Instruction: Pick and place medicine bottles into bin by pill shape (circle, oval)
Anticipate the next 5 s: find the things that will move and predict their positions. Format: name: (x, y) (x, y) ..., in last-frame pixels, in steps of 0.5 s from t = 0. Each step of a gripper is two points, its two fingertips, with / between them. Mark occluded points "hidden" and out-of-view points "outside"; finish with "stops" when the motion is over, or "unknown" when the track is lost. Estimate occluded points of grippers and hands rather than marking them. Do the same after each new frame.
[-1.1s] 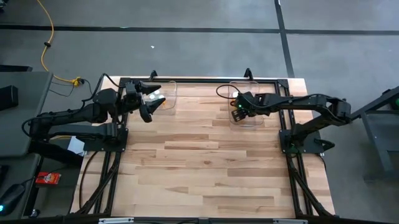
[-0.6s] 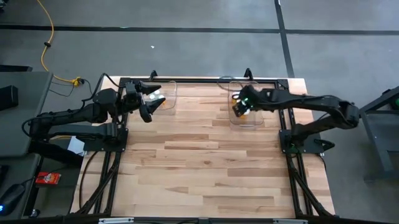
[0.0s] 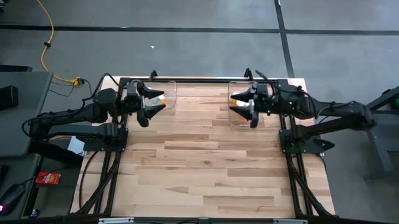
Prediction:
robot's left gripper: (164, 93)/(166, 105) (164, 93)/(166, 105) (162, 111)/(162, 112) (157, 121)/(157, 121) (157, 126)/(157, 126) stops
robot's right gripper: (229, 106)/(230, 96) (229, 114)/(230, 102) (229, 114)/(230, 103) (229, 114)/(230, 103) (229, 113)/(230, 103) (248, 128)/(248, 128) (253, 132)/(253, 132) (251, 128)/(251, 128) stops

